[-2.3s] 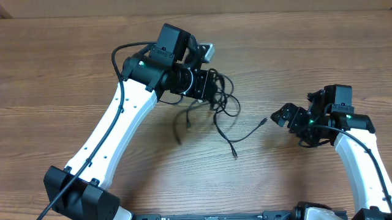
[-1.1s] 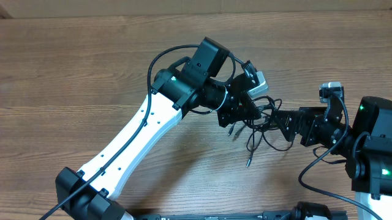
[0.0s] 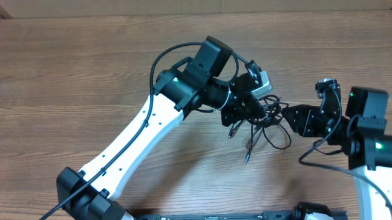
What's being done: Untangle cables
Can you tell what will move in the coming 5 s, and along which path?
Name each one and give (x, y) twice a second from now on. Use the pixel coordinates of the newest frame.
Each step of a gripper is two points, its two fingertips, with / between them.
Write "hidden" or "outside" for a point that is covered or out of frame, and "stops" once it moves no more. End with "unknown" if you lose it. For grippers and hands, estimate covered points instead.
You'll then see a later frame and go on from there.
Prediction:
black cable with silver plugs: (260, 120) (258, 128) (257, 137) (255, 142) (255, 141) (250, 131) (244, 113) (255, 114) (253, 115) (250, 116) (247, 117)
thin black USB cable: (262, 122) (259, 131) (255, 140) (254, 144) (254, 144) (249, 136) (241, 123) (251, 124) (253, 127) (252, 128) (250, 130)
black cable with black plugs: (266, 116) (269, 120) (273, 125) (277, 127) (275, 126) (265, 119) (257, 106) (269, 107) (268, 111) (265, 108) (262, 105)
robot's left gripper: (265, 115)/(265, 115) (266, 117)/(266, 117) (259, 130)/(259, 130) (255, 136)/(255, 136) (257, 133)/(257, 133) (256, 123)/(256, 123) (244, 104)/(244, 104) (259, 106)/(259, 106) (260, 107)/(260, 107) (250, 104)/(250, 104) (237, 93)/(237, 93)
robot's right gripper: (285, 111)/(296, 112) (287, 110)/(297, 112) (309, 109)/(324, 116) (324, 109)/(340, 120) (307, 105)/(331, 119) (281, 115)/(303, 117) (271, 125)/(287, 116) (265, 129)/(273, 119) (269, 124)/(269, 124) (266, 123)/(266, 123) (265, 122)/(265, 122)

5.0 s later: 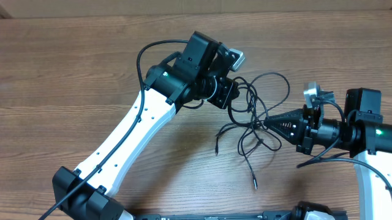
black cable with silver plugs: (247, 117) (247, 119) (249, 125) (249, 122) (248, 99) (244, 78) (231, 64) (208, 37) (235, 70) (251, 93) (250, 104)
thin black USB cable: (250, 130) (250, 131) (250, 136) (251, 133) (251, 114) (247, 99) (233, 84) (205, 50) (233, 91) (247, 110) (242, 115)
black cable with black plugs: (262, 105) (262, 106) (266, 113) (265, 110) (265, 92) (261, 74) (245, 61) (219, 38) (244, 69) (260, 90) (257, 101)
robot's left gripper: (237, 93)/(237, 93) (236, 94)/(237, 94) (244, 103)/(244, 103) (245, 100)/(246, 100) (244, 73)/(244, 73) (242, 53)/(242, 53) (221, 25)/(221, 26) (210, 16)/(210, 16) (240, 45)/(240, 45) (259, 60)/(259, 60) (264, 85)/(264, 85)
robot's right gripper: (265, 122)/(265, 122) (263, 123)/(263, 123) (264, 122)/(264, 121) (264, 122)/(264, 122) (264, 122)/(264, 122) (263, 125)/(263, 125) (263, 133)/(263, 133) (259, 143)/(267, 118) (264, 114)/(281, 103) (277, 95)/(302, 92) (279, 94)/(305, 92)

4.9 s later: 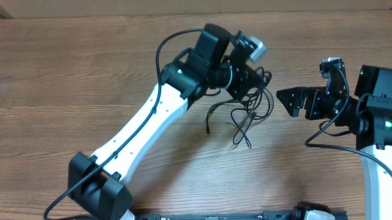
black cable with silver plugs: (250, 104) (248, 103) (250, 104) (253, 114) (244, 111) (248, 113) (250, 117) (250, 122) (250, 127) (250, 130) (246, 137)
thin black USB cable: (241, 115) (245, 116) (246, 116) (252, 128) (240, 130) (247, 127) (250, 133) (249, 138) (249, 144) (251, 146) (250, 152)
black cable with black plugs: (257, 101) (256, 103) (258, 104) (263, 113) (255, 112) (258, 113) (260, 117) (259, 122) (257, 127) (258, 131) (255, 137)
robot's left gripper: (262, 82)/(263, 82) (258, 81)/(258, 81) (262, 86)/(263, 86) (269, 98)/(269, 98) (251, 88)/(251, 88) (256, 93)/(256, 93) (258, 97)/(258, 97) (257, 97)/(257, 97) (253, 81)/(258, 112) (224, 63)/(243, 88) (217, 62)/(234, 87)
robot's right gripper: (279, 94)/(305, 92) (271, 102)/(294, 94) (266, 112)/(280, 93) (269, 106)/(271, 101) (269, 105)/(269, 104) (267, 111)/(270, 99) (267, 111)/(270, 98) (268, 107)/(269, 102) (268, 105)/(268, 105) (268, 107)/(268, 107) (262, 123)/(262, 123)

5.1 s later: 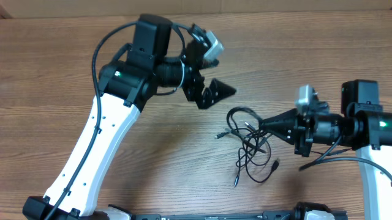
black cable with silver plugs: (246, 138) (239, 149) (237, 158) (235, 165) (233, 158) (232, 152) (234, 124) (236, 105) (235, 104) (237, 105) (245, 107)
thin black USB cable: (250, 153) (251, 157) (253, 160) (254, 162) (250, 161) (249, 160) (240, 139) (233, 123) (232, 121) (233, 124) (237, 126)
black cable with black plugs: (254, 138) (251, 147) (253, 153) (254, 157) (250, 156) (250, 154) (247, 133) (245, 117) (244, 116) (247, 116) (258, 114)
robot's left gripper: (219, 67)/(235, 93) (229, 101)/(235, 133) (240, 115)/(239, 151) (234, 123)/(239, 153) (232, 133)/(239, 146) (239, 133)/(239, 133) (245, 101)/(245, 101) (242, 73)/(242, 73) (241, 73)/(241, 73) (255, 85)/(255, 85) (259, 88)/(259, 88)
robot's right gripper: (260, 126)/(260, 126) (251, 137)/(251, 137) (251, 137)/(251, 137) (251, 136)/(251, 136) (251, 135)/(251, 135) (251, 135)/(251, 135) (252, 139)/(252, 139) (250, 145)/(255, 110) (248, 107)/(263, 83) (249, 93)/(266, 72) (268, 74)/(298, 71)

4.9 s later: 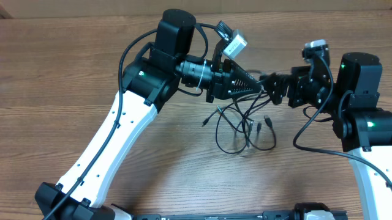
black cable with silver plugs: (244, 108) (252, 103) (243, 98) (232, 101) (199, 110) (194, 115) (189, 119) stops
thin black USB cable: (236, 127) (242, 122) (254, 128) (260, 136) stops
black cable with black plugs: (256, 115) (269, 105) (269, 122) (277, 125) (280, 125) (281, 128) (283, 131) stops
robot's left gripper: (260, 88)/(260, 88) (256, 88)/(256, 89) (234, 72)/(234, 73) (224, 65)/(224, 65) (184, 66)/(194, 67) (163, 79)/(192, 78) (165, 82)/(193, 82) stops
robot's right gripper: (265, 77)/(293, 70) (284, 70)/(315, 78) (301, 73)/(333, 86) (300, 73)/(332, 86) (293, 80)/(323, 92) (272, 87)/(296, 98) (271, 88)/(293, 105) (268, 82)/(288, 100) (274, 87)/(291, 109) (282, 86)/(295, 111) (284, 97)/(289, 107)

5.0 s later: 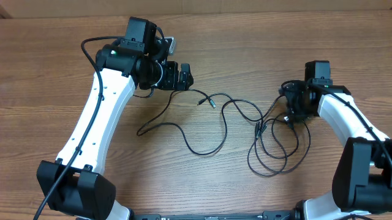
black cable with silver plugs: (187, 121) (195, 121) (199, 122) stops
thin black USB cable: (260, 136) (265, 130) (276, 116) (277, 110) (274, 115) (277, 119) stops
black cable with black plugs: (284, 132) (286, 120) (287, 89) (294, 72) (297, 90) (291, 114) (294, 109) (331, 88) (361, 113) (378, 137) (378, 142)
robot's right gripper: (283, 96)/(290, 110) (278, 92)/(278, 92) (314, 23)/(314, 23) (326, 12)/(326, 12) (333, 4)/(333, 4) (319, 58)/(319, 58) (320, 58)/(320, 58) outside outside outside outside

